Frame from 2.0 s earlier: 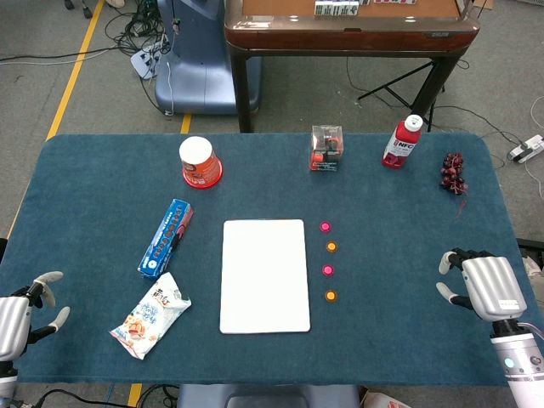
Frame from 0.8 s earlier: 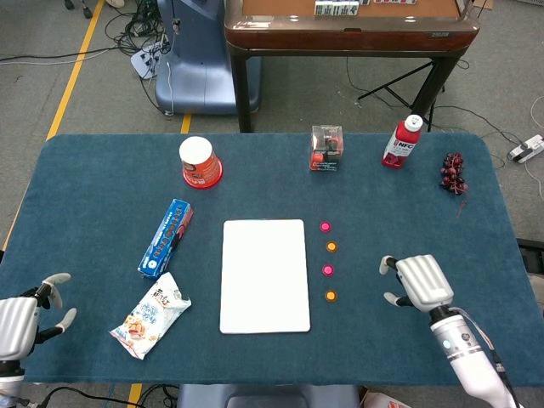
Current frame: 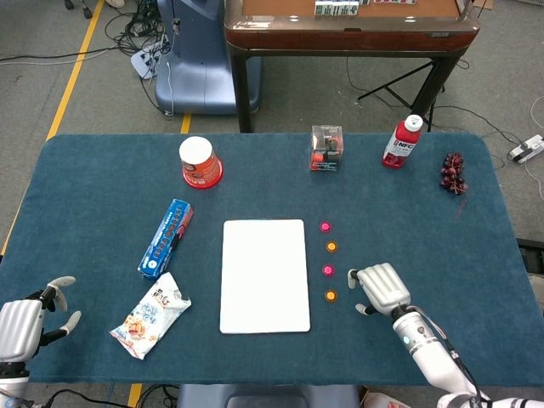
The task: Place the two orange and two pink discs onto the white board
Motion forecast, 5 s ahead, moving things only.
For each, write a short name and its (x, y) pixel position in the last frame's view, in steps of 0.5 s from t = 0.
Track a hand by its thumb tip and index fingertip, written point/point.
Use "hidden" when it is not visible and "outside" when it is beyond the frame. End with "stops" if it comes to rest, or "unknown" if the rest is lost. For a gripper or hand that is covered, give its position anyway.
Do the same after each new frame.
orange disc: (331, 296) (331, 296) (331, 296) (331, 296) (331, 296) (331, 296) (331, 296) (330, 293) (318, 286) (298, 285) (292, 293)
right robot hand: (357, 306)/(352, 287) (348, 304)/(343, 286) (341, 305)/(336, 287) (342, 305)/(336, 287) (340, 304)/(334, 287) (335, 305)/(330, 288) (332, 304)/(328, 287) (332, 300)/(328, 286) (320, 293)/(316, 280) (301, 292)/(296, 279) (296, 299)/(286, 280)

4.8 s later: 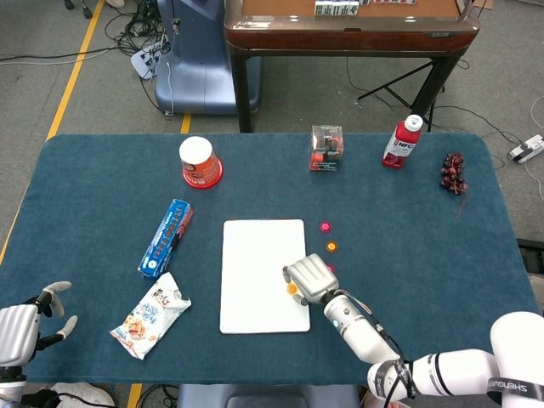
right robot hand: (294, 296)/(289, 282) (299, 303)/(283, 277) (320, 279)/(309, 255) (338, 258)/(332, 236) (339, 254)/(334, 233) (336, 256)/(332, 237) (334, 255)/(331, 238) (331, 253)/(329, 238) stops

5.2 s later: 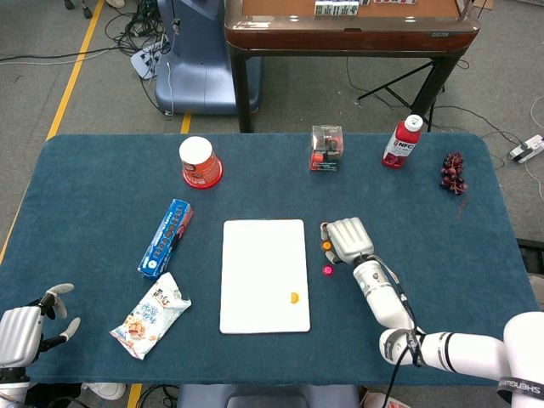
orange disc: (326, 246) (303, 266) (287, 286) (281, 298) (280, 303) stops
right robot hand: (327, 252)/(325, 239) (306, 274)/(300, 259) (291, 293)/(284, 279) (284, 305)/(275, 289) (284, 311)/(269, 291) (298, 301)/(283, 278) (330, 281)/(322, 263) (337, 280)/(331, 260) (331, 280)/(325, 262) stops

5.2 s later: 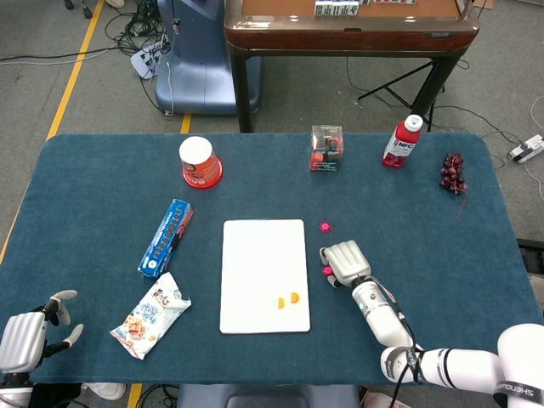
pink disc: (327, 270) (323, 269) (303, 259) (287, 253) stops
right robot hand: (329, 277)/(326, 263) (325, 276)/(320, 263) (305, 267)/(301, 252) (290, 262)/(284, 247) (304, 254)/(299, 236) (324, 244)/(321, 224) (332, 235)/(330, 218) (324, 234)/(323, 218) (323, 234)/(323, 219) stops

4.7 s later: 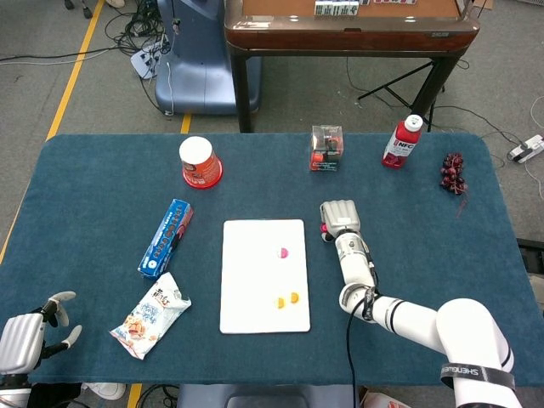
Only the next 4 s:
pink disc: (325, 228) (326, 228) (314, 229) (289, 242) (275, 251) (268, 256) stops
left robot hand: (81, 326)/(75, 294) (82, 326)/(76, 293) (83, 324)/(77, 292) (82, 321)/(77, 289) (80, 324)/(74, 292) (80, 326)/(74, 293) (80, 328)/(74, 296) (81, 326)/(75, 295) (87, 316)/(82, 284)
right robot hand: (324, 234)/(324, 222) (324, 234)/(325, 222) (313, 235)/(311, 222) (290, 249)/(286, 235) (276, 258)/(272, 244) (269, 263)/(264, 249) (269, 267)/(261, 250) (275, 262)/(265, 240) (333, 249)/(327, 224)

